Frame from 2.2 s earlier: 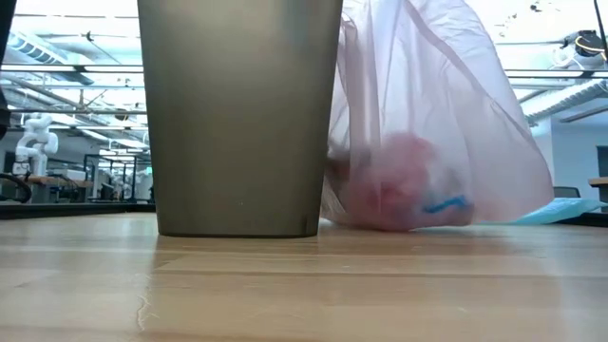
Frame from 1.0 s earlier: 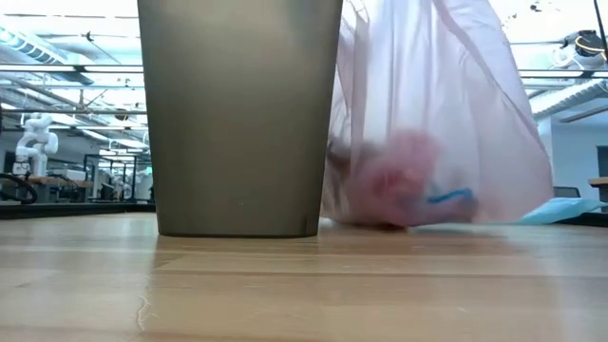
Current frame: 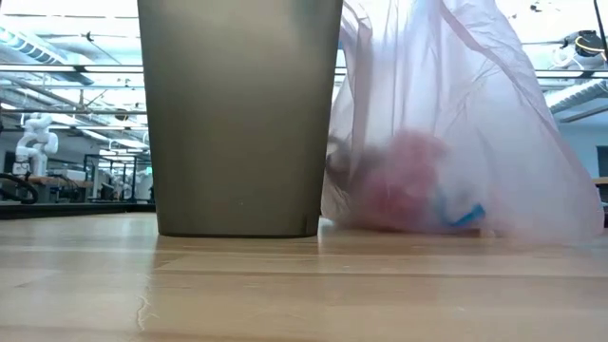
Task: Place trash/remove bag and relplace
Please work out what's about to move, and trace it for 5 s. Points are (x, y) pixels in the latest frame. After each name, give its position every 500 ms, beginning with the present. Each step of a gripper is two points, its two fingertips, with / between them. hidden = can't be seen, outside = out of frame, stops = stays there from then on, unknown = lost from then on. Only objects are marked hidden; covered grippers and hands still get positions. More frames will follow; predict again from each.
pink trash bag with rubbish: (445, 123) (445, 123) (444, 123) (443, 119) (412, 110) (391, 107) (391, 108) (391, 108) (402, 106) (406, 106) (388, 100)

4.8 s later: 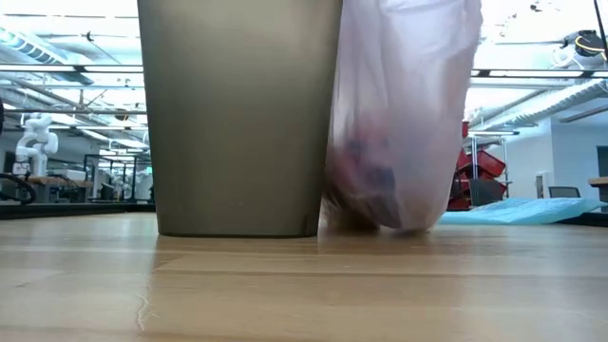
pink trash bag with rubbish: (391, 106) (383, 91) (375, 75) (364, 61) (355, 59) (362, 58) (353, 54) (322, 49) (275, 50) (238, 72) (208, 116)

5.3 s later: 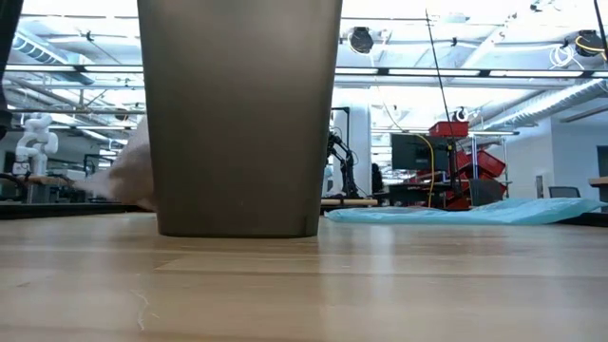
pink trash bag with rubbish: (195, 143) (186, 169) (184, 172) (183, 174) (182, 176) (181, 180) stops

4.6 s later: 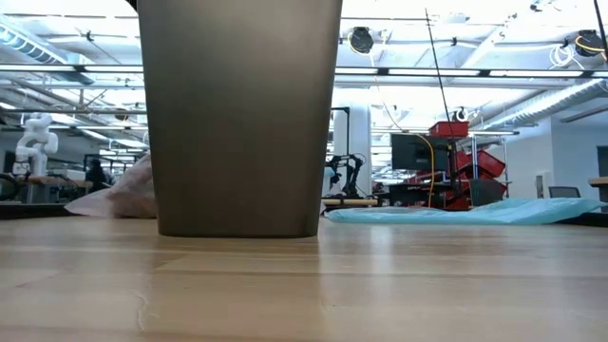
dark gray trash bin: (239, 112) (239, 112) (239, 112) (239, 112) (239, 112) (239, 112) (248, 112) (260, 113) (260, 113) (310, 115) (322, 116)
left gripper: outside outside outside outside outside outside outside outside (198, 68)/(203, 66) (233, 70)/(238, 68) outside
right gripper: outside outside outside outside outside outside outside (404, 35)/(409, 37) (398, 38)/(402, 40) (400, 85)/(407, 87) (400, 140)/(413, 141)

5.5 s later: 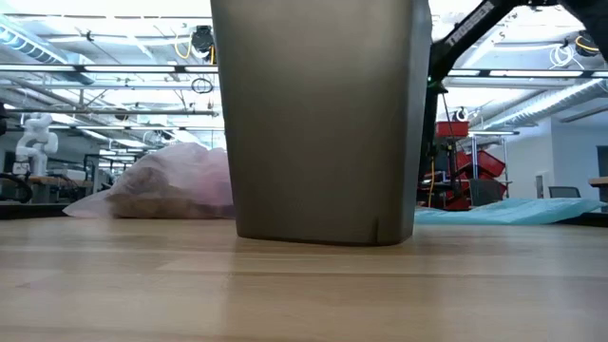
light blue trash bag: (465, 213) (465, 213) (465, 213) (465, 213) (457, 201) (443, 172) (420, 131) (398, 96) (402, 104) (409, 105) (418, 103)
right gripper: (399, 193)/(418, 193) (375, 195)/(403, 195) (356, 209)/(382, 209) (367, 211)/(372, 211) (376, 171)/(382, 171) (390, 99)/(396, 99) outside outside outside outside outside

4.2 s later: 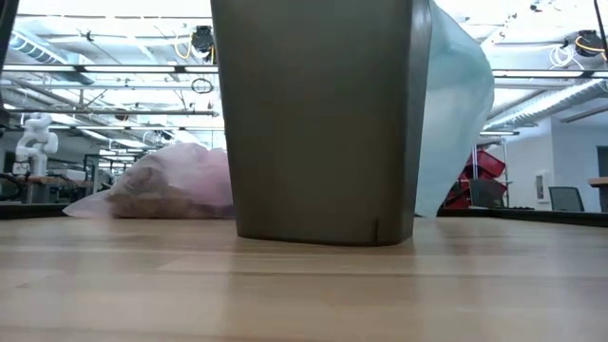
light blue trash bag: (404, 106) (413, 104) (420, 102) (419, 102) (420, 102) (427, 102) (435, 102) (440, 102) stops

